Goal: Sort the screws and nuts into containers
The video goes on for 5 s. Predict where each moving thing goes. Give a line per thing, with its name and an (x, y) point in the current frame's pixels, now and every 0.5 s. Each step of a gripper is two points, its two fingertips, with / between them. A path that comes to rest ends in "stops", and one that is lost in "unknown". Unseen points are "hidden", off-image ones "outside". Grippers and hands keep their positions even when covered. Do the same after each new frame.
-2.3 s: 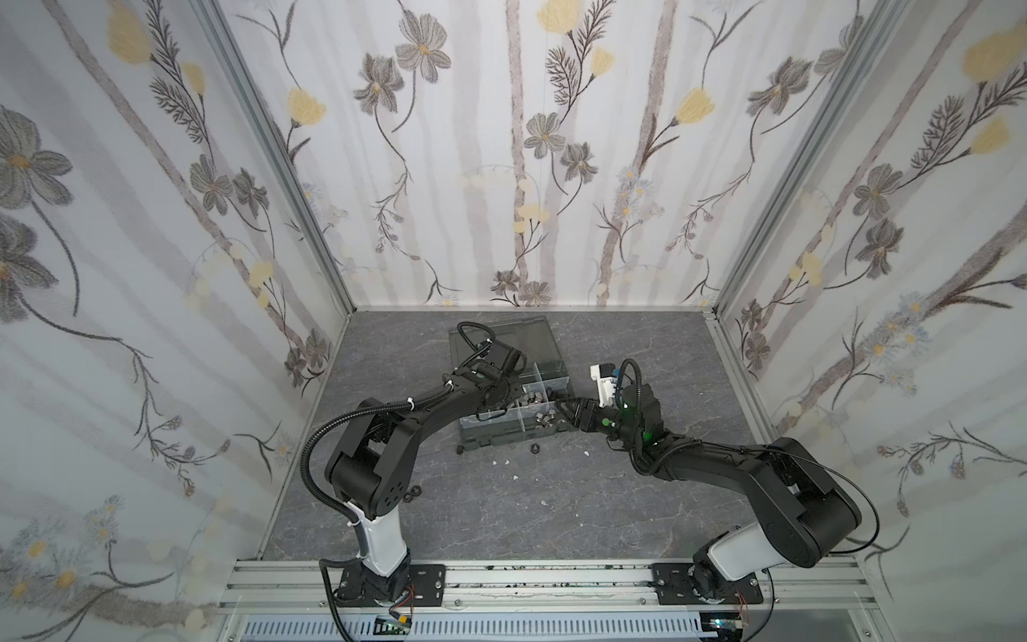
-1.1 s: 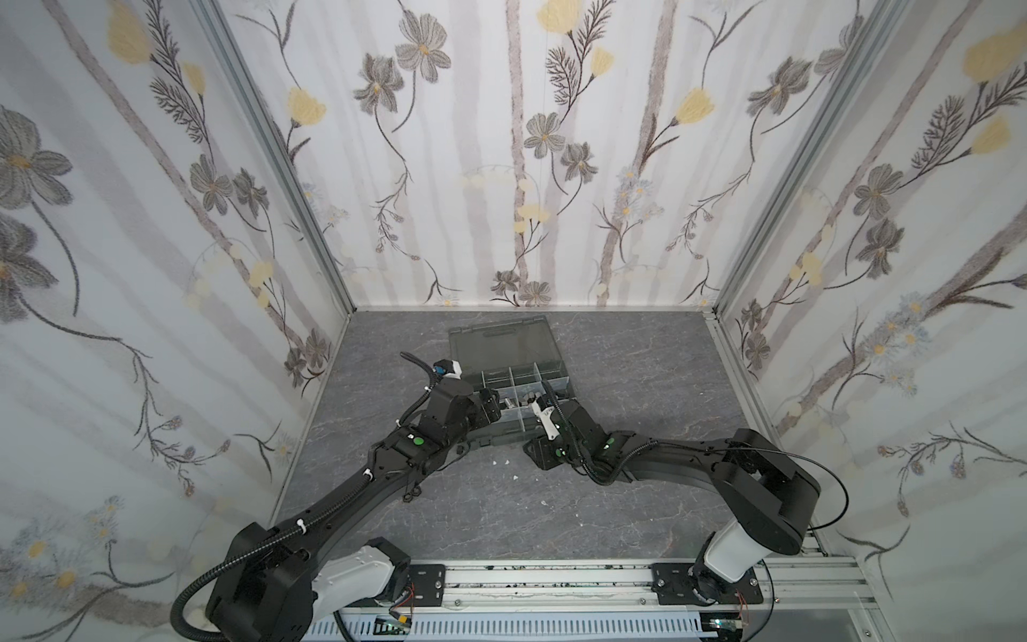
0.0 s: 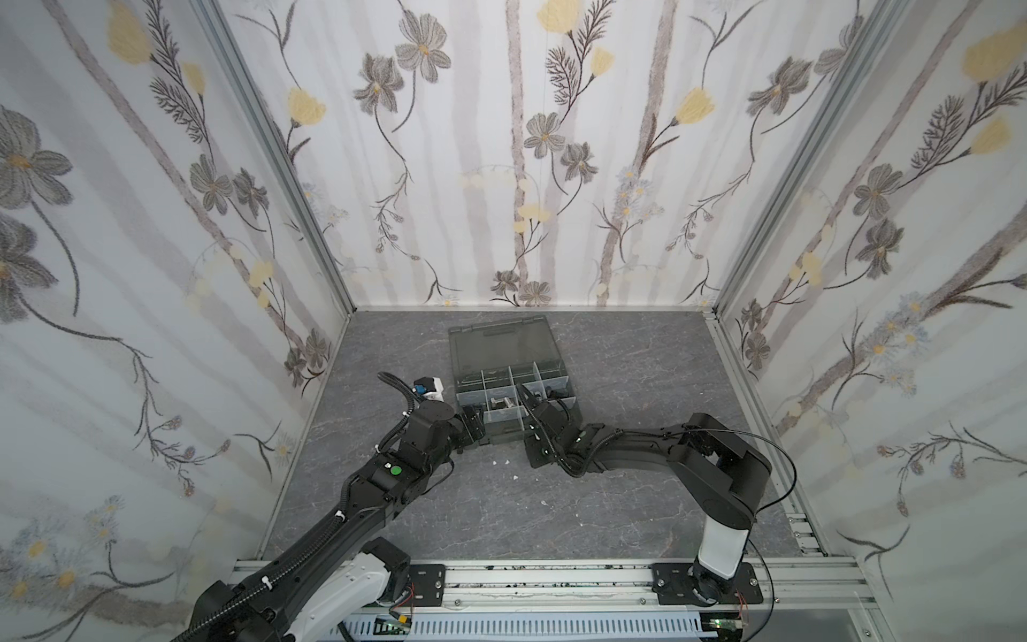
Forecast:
left gripper: (478, 412)/(483, 433) (474, 416)/(479, 438) (468, 424)/(475, 446) (458, 440)/(466, 461) (444, 425)/(454, 444) (416, 410)/(430, 425) (405, 412)/(421, 425) (403, 421)/(419, 430) (406, 424)/(418, 431) (409, 426)/(418, 431) (424, 424)/(430, 429)
right gripper: (533, 462)/(526, 448) (533, 462)/(528, 454) (524, 452)/(521, 446) (508, 438)/(505, 431) (511, 430)/(504, 419) (534, 440)/(522, 422) (551, 458)/(537, 437) stops

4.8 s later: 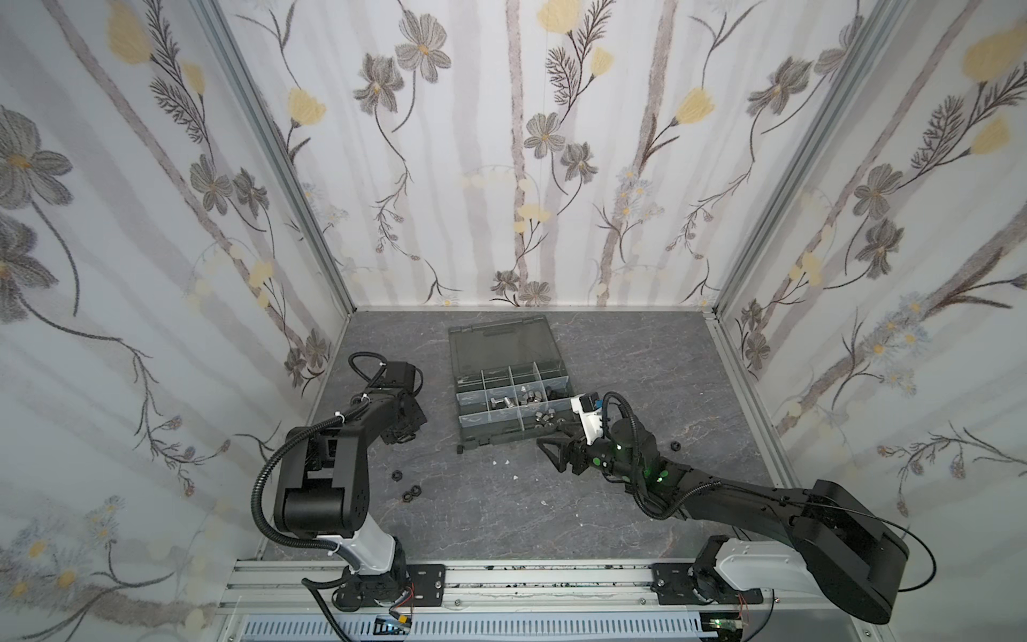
left gripper: (411, 427)/(417, 432) (450, 417)/(457, 422) (489, 408)/(496, 412) (494, 408)/(507, 417) (494, 404)/(504, 421) (497, 405)/(501, 425) (500, 409)/(502, 430) stops
right gripper: (555, 464)/(538, 441) (558, 461)/(542, 439) (562, 459)/(546, 437) (565, 456)/(550, 433) (597, 443)/(588, 424) (636, 440)/(635, 422) (655, 442)/(659, 426) (655, 445)/(661, 431) (654, 445)/(658, 436) (646, 442)/(649, 437) (627, 437)/(629, 430)

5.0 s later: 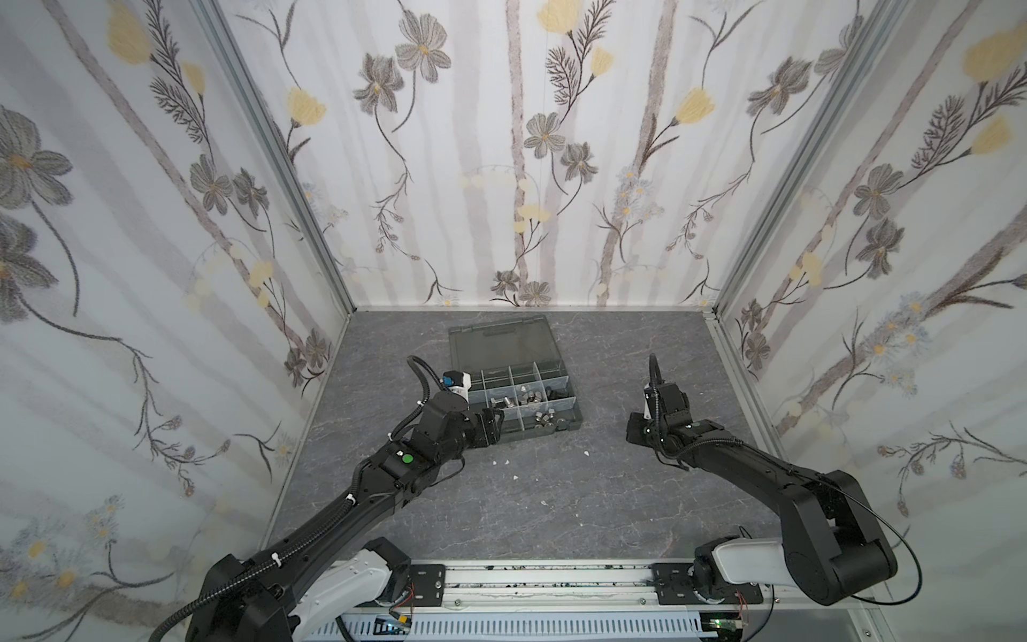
left gripper: (499, 412)/(499, 435) (482, 424)/(484, 446) (469, 433)/(473, 456) (460, 445)/(467, 466) (454, 456)/(462, 475) (442, 460)/(450, 476) (426, 465)/(437, 477) (424, 471)/(436, 481) (436, 472)/(445, 479) (448, 471)/(455, 477) (456, 470)/(461, 477)
right gripper: (627, 437)/(629, 430) (564, 421)/(564, 414) (520, 421)/(518, 415) (502, 430)/(496, 421) (517, 431)/(507, 418) (545, 434)/(531, 417) (552, 438)/(536, 419) stops

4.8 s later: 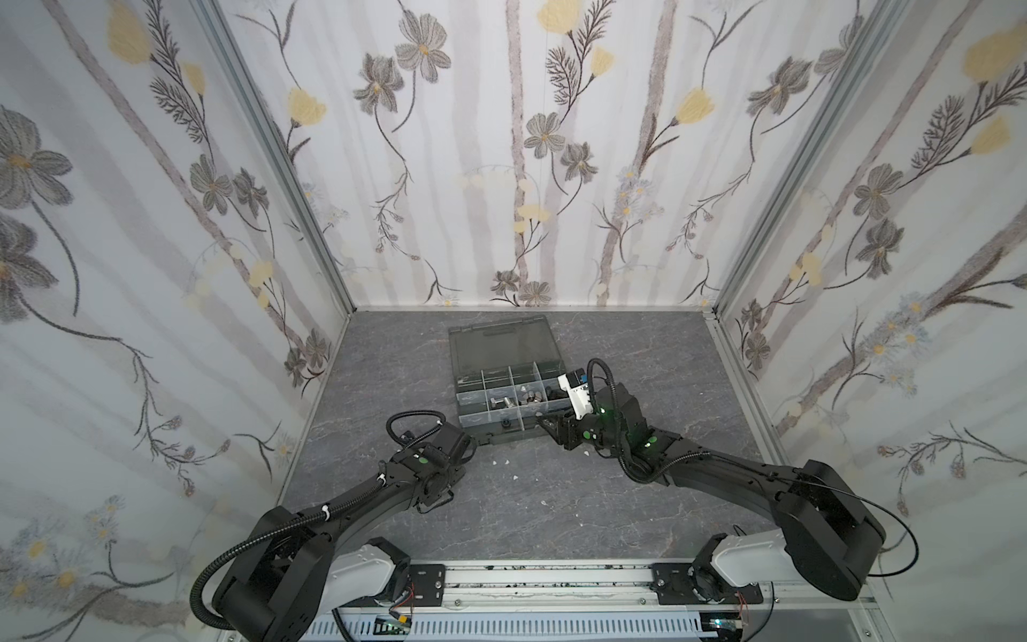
left gripper: (454, 470)/(461, 477) (458, 469)/(463, 476) (466, 456)/(470, 462) (480, 433)/(486, 438) (487, 414)/(495, 421) (476, 387)/(486, 401) (438, 364)/(449, 393) (427, 379)/(435, 412) (425, 387)/(433, 422) stops
right gripper: (552, 438)/(536, 419) (552, 438)/(536, 419) (553, 438)/(537, 419) (555, 438)/(539, 419) (553, 447)/(537, 427) (529, 472)/(513, 454) (474, 491)/(459, 477) (437, 493)/(423, 481) (429, 492)/(417, 483) (432, 490)/(423, 482) (440, 489)/(435, 482)

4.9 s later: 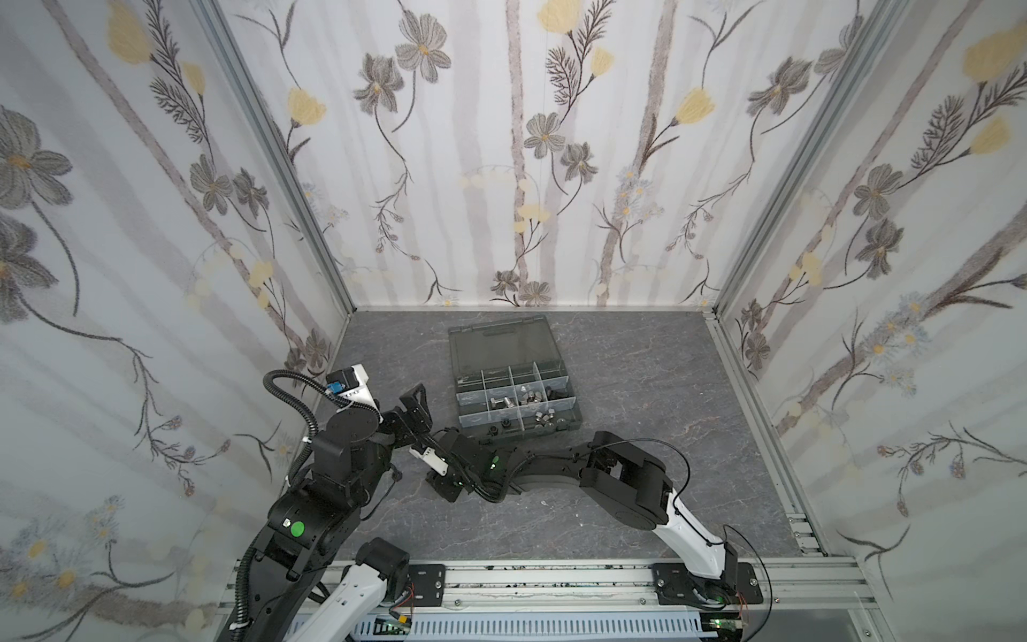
left gripper: (422, 387)/(430, 424) (425, 389)/(433, 424) (434, 394)/(441, 426) (438, 400)/(446, 430) (428, 408)/(440, 430) (415, 429)/(429, 442) (409, 441)/(423, 451) (405, 451)/(419, 460) (400, 460)/(415, 469) (402, 466)/(413, 472) (404, 470)/(411, 475)
right gripper: (438, 490)/(433, 483) (449, 486)/(444, 479) (474, 456)/(469, 450) (488, 433)/(483, 426) (501, 432)/(492, 420) (531, 438)/(517, 421) (539, 442)/(524, 424) stops

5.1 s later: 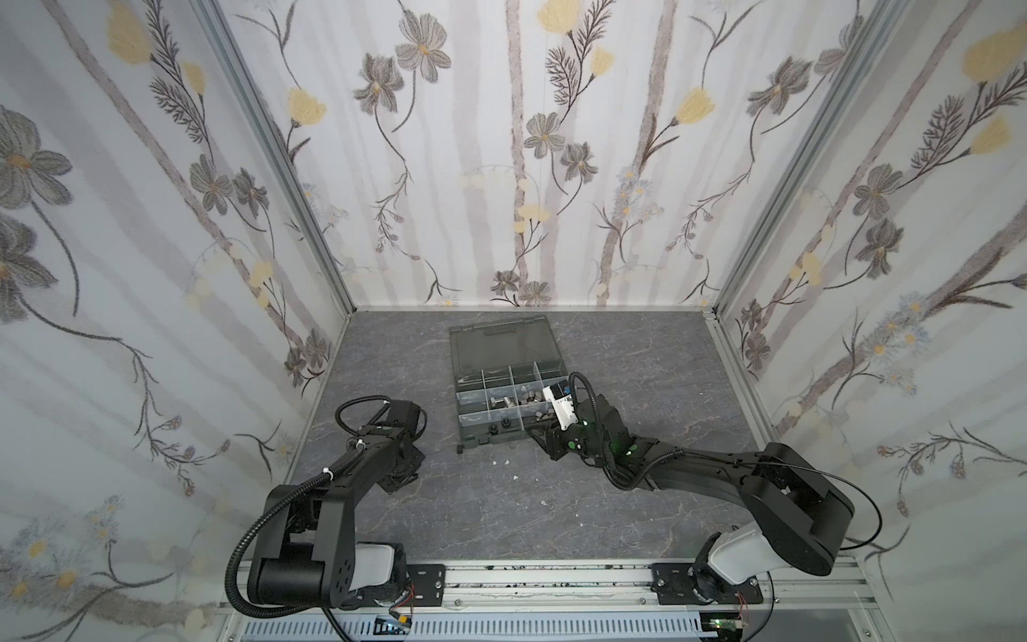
left gripper: (404, 469)/(411, 473) (423, 441)/(429, 446) (442, 413)/(447, 418) (467, 414)/(475, 419) (482, 417)/(491, 425) (465, 417)/(474, 428) (458, 422)/(467, 433) (456, 429)/(465, 441) (464, 432)/(470, 441) (465, 435)/(472, 444) (465, 441)/(472, 449)
right gripper: (542, 448)/(528, 430) (547, 445)/(532, 426) (551, 442)/(535, 423) (553, 441)/(537, 422) (554, 441)/(538, 421) (556, 439)/(540, 418) (562, 438)/(546, 417) (569, 438)/(553, 416) stops

